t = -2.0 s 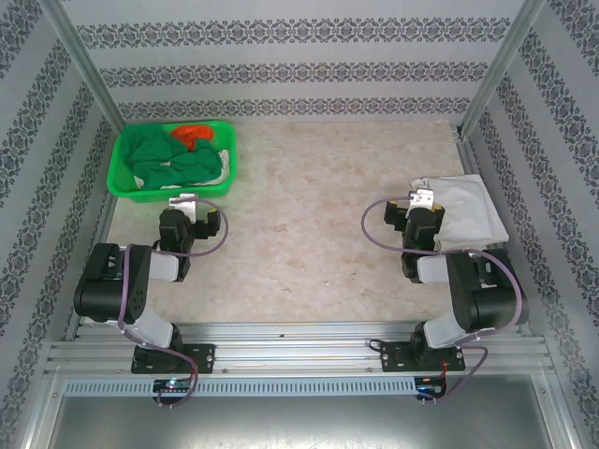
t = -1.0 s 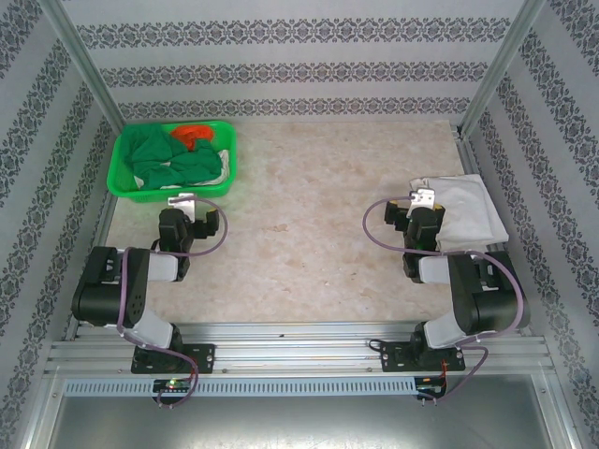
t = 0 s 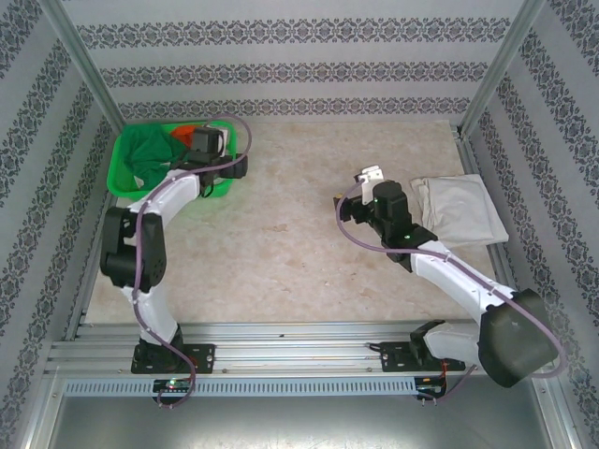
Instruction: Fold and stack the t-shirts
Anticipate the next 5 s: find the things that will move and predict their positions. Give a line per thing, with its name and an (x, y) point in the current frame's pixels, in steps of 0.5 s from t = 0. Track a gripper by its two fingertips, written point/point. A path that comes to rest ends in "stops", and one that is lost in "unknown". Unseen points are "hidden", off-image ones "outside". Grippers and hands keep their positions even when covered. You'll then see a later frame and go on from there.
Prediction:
green t-shirt: (168, 159) (163, 154) (158, 149) (154, 145) (155, 145) (155, 143) (161, 127) (212, 121) (296, 154) (308, 188) (314, 201)
green plastic basket: (172, 161) (167, 157) (161, 152) (156, 149) stops
robot's left gripper: (209, 159)/(239, 161) (225, 171)/(231, 171) (215, 164)/(221, 165) (198, 162)/(221, 164) (149, 154)/(179, 144) (170, 162)/(170, 162) (150, 105)/(150, 104) (185, 32)/(185, 32) (284, 88)/(284, 88) (242, 202)/(274, 198) (240, 215)/(266, 200)
robot's right gripper: (342, 195)/(375, 185) (336, 192)/(369, 182) (330, 190)/(362, 180) (330, 191)/(363, 181) (327, 193)/(358, 184) (322, 190)/(353, 181) (319, 191)/(350, 181) (316, 192)/(345, 182) (317, 189)/(347, 182) (323, 191)/(353, 188) (336, 203)/(364, 212)

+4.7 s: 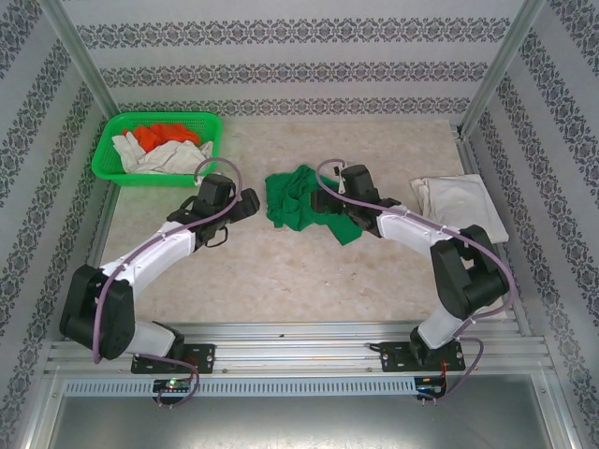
green t-shirt: (314, 201) (315, 202) (315, 202) (315, 200) (318, 190) (321, 176) (325, 142) (325, 127) (322, 167) (326, 171) (326, 171)
robot's left gripper: (222, 211)/(251, 199) (266, 198)/(291, 183) (293, 204)/(301, 199) (292, 199)/(292, 198) (262, 125)/(262, 125) (209, 71)/(209, 71) (240, 70)/(240, 69) (230, 48)/(231, 48) (214, 221)/(241, 204) (239, 192)/(259, 179) (249, 199)/(259, 191)
robot's right gripper: (317, 196)/(346, 195) (348, 214)/(374, 227) (354, 225)/(367, 233) (357, 221)/(357, 221) (395, 163)/(395, 163) (449, 131)/(449, 131) (413, 90)/(413, 90) (433, 69)/(433, 69) (396, 213)/(415, 230) (365, 203)/(386, 215) (357, 201)/(378, 213)

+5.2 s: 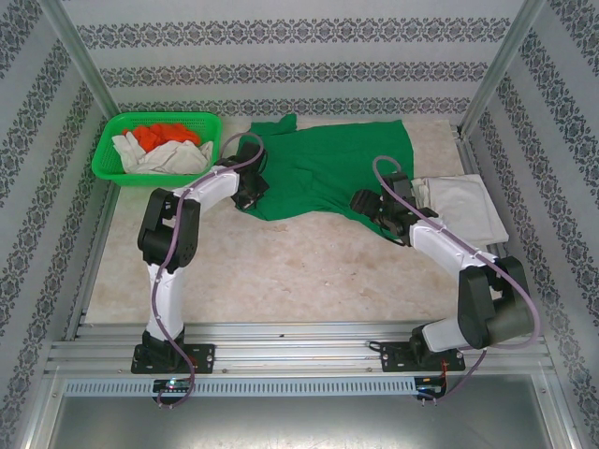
green t-shirt: (326, 171) (325, 173) (320, 179) (320, 179) (320, 179) (320, 179) (320, 179) (319, 179) (315, 181) (310, 185) (306, 191)
robot's left gripper: (255, 198)/(255, 197) (244, 200)/(244, 200) (227, 237)/(244, 222) (237, 207)/(254, 196) (236, 209)/(249, 202) (243, 205)/(244, 205) (238, 208)/(243, 205) (242, 211)/(242, 211) (238, 211)/(238, 210) (234, 212)/(234, 212) (221, 236)/(236, 227)
robot's right gripper: (357, 201)/(378, 213) (358, 203)/(379, 215) (354, 198)/(375, 210) (354, 198)/(375, 210) (354, 199)/(375, 211) (354, 199)/(375, 211) (353, 199)/(374, 211) (353, 199)/(374, 211) (353, 200)/(374, 212) (348, 202)/(368, 214) (297, 198)/(315, 203)

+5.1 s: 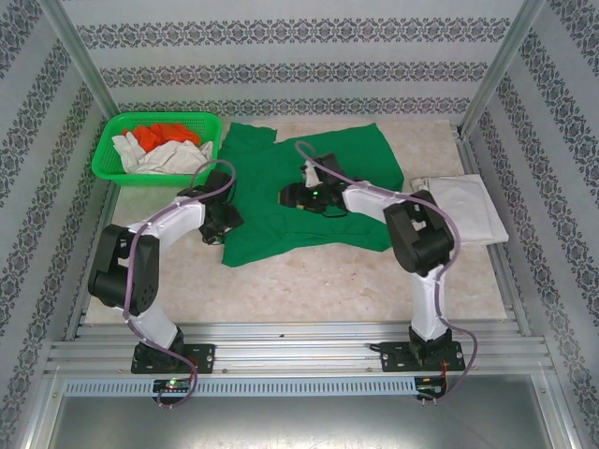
green t-shirt: (305, 192) (303, 192) (303, 192) (303, 193) (301, 203) (302, 212) (304, 210) (305, 196) stops
robot's left gripper: (217, 235)/(234, 224) (194, 232)/(212, 217) (196, 233)/(215, 218) (196, 234)/(215, 219) (197, 241)/(216, 224) (215, 249)/(231, 234) (233, 232)/(241, 224) (234, 200)/(242, 193) (215, 206)/(239, 187) (230, 240)/(246, 222) (235, 256)/(243, 243)
robot's right gripper: (281, 201)/(298, 205) (267, 212)/(283, 212) (274, 217)/(279, 216) (276, 217)/(276, 217) (286, 273)/(286, 273) (299, 274)/(313, 261) (330, 229)/(351, 230) (341, 199)/(359, 208) (344, 196)/(368, 206) (362, 201)/(389, 212) (362, 204)/(389, 215)

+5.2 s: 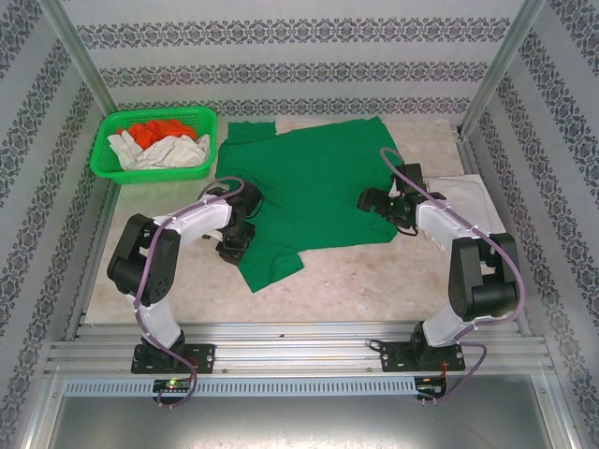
green t-shirt: (304, 193) (305, 193) (305, 193) (305, 193) (305, 193) (307, 193) (309, 194) (310, 194) (313, 194) (323, 194) (333, 194)
robot's left gripper: (236, 260)/(243, 247) (239, 265)/(244, 255) (242, 260)/(242, 260) (242, 260)/(242, 260) (242, 260)/(242, 260) (242, 260)/(242, 260) (241, 260)/(241, 260) (241, 260)/(241, 260) (241, 260)/(241, 259) (218, 199)/(218, 198) (172, 144)/(172, 143)
robot's right gripper: (364, 203)/(391, 215) (365, 203)/(391, 215) (388, 216)/(408, 231) (382, 224)/(398, 235) (372, 229)/(388, 231) (399, 231)/(404, 232) (413, 225)/(431, 235) (406, 226)/(423, 238) (414, 229)/(414, 229) (440, 181)/(440, 181) (475, 152)/(475, 152)

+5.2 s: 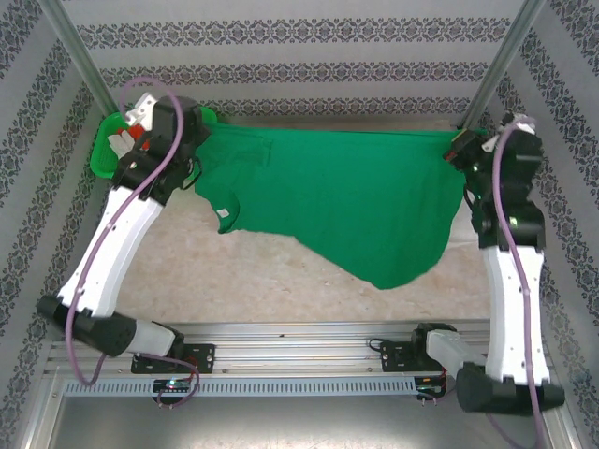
green t-shirt: (337, 194) (325, 150) (313, 79) (302, 155) (305, 184) (307, 208) stops
robot's left gripper: (183, 125)/(183, 124) (197, 71)/(197, 71) (164, 35)/(164, 35) (200, 202)/(200, 202) (206, 248)/(206, 248) (196, 254)/(203, 244) (212, 263)/(220, 253) (212, 274)/(220, 259) (216, 280)/(219, 267) (219, 269)/(219, 269) (219, 268)/(219, 268)
robot's right gripper: (466, 136)/(466, 136) (434, 73)/(434, 73) (456, 19)/(456, 19) (416, 188)/(416, 188) (404, 244)/(404, 244) (403, 244)/(415, 255) (405, 241)/(420, 255) (402, 243)/(417, 256) (399, 238)/(415, 251) (398, 237)/(414, 250) (408, 249)/(417, 260)

